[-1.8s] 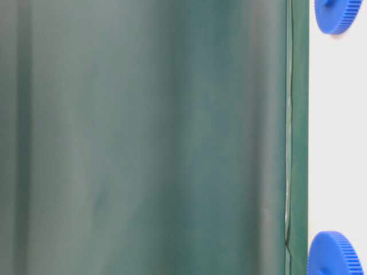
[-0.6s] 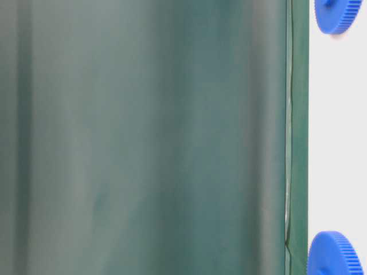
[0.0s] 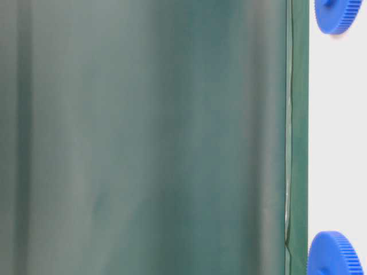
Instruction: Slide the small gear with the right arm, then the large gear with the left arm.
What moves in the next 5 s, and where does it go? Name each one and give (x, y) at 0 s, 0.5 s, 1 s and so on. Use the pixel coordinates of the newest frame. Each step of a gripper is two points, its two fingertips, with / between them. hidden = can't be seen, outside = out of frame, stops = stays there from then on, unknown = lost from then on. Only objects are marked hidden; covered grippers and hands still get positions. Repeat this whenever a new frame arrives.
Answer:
small blue gear: (338, 0) (338, 0) (338, 0) (338, 0) (337, 24) (337, 68) (342, 199) (344, 213) (345, 221) (345, 208) (344, 148)
right gripper: outside outside outside outside outside (319, 73)/(320, 67) (324, 202)/(326, 196) (325, 216)/(327, 210) (326, 225)/(327, 218) (326, 212)/(328, 206) (326, 151)/(328, 146)

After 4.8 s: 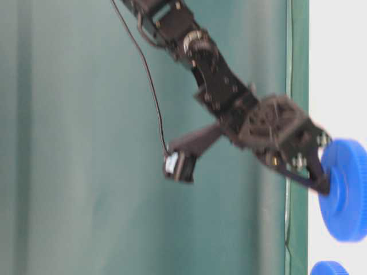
small blue gear: (345, 190) (343, 84) (341, 0) hidden hidden hidden hidden hidden hidden hidden hidden
right gripper: (327, 194)/(329, 187) (325, 87)/(326, 83) (323, 2)/(324, 0) outside outside outside outside outside outside outside outside

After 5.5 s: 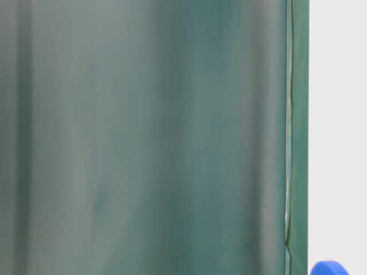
large blue gear: (333, 274) (333, 274) (333, 274) (333, 274) (335, 271) (340, 228) (344, 139) (348, 50) (351, 40) (351, 76) (348, 142)
left gripper: outside outside outside outside outside (322, 226)/(324, 231) (326, 134)/(328, 139) (330, 42)/(332, 46) (331, 32)/(334, 37) (332, 70)/(334, 75) (331, 112)/(333, 117)

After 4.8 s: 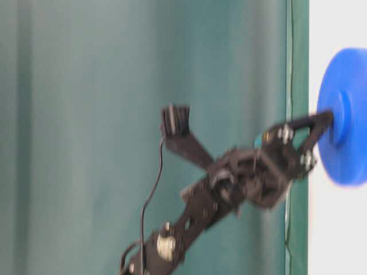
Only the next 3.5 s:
large blue gear: (350, 117) (346, 173) (342, 229) (339, 274) stops

